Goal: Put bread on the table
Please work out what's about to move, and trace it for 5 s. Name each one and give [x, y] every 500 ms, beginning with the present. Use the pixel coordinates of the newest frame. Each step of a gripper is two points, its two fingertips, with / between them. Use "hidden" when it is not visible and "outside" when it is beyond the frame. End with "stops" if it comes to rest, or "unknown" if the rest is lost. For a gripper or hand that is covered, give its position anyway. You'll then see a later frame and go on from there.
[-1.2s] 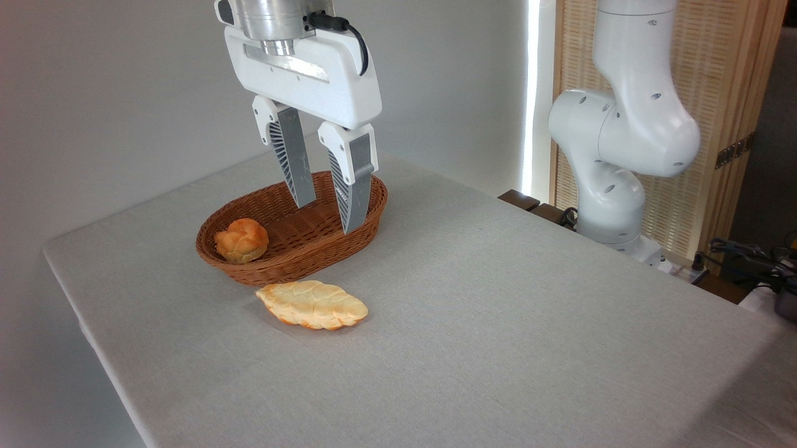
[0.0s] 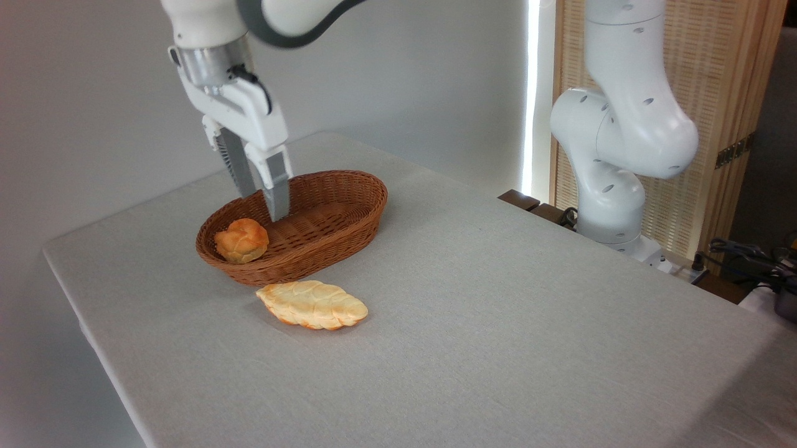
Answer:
round orange bread roll: [242, 240] [242, 241] [242, 242] [246, 241] [264, 232] [303, 236] [374, 260] [414, 276] [441, 290] [451, 296] [451, 296]
robot gripper: [248, 195]/[280, 218] [244, 208]/[272, 230] [240, 221]/[264, 242] [240, 230]/[261, 249] [257, 222]/[276, 236] [295, 226]/[313, 239] [368, 250]/[384, 265] [408, 268]/[425, 283] [386, 249]/[415, 270] [342, 219]/[379, 246] [302, 197]/[343, 228]

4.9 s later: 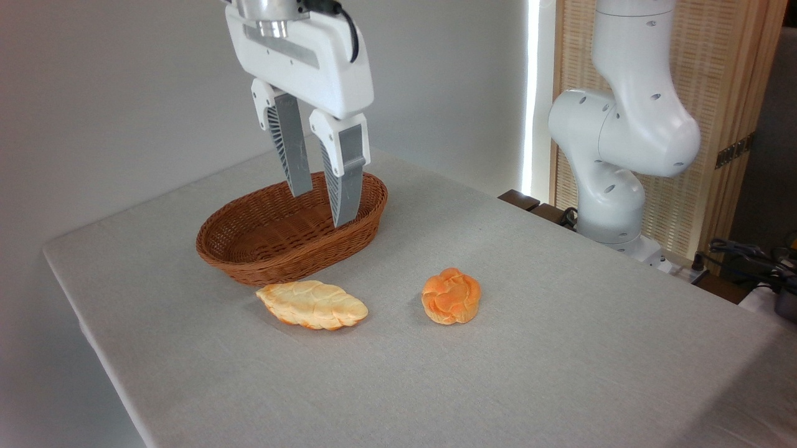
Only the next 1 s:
robot gripper: [301, 193]/[344, 224] [304, 214]/[341, 245] [304, 219]/[343, 249]

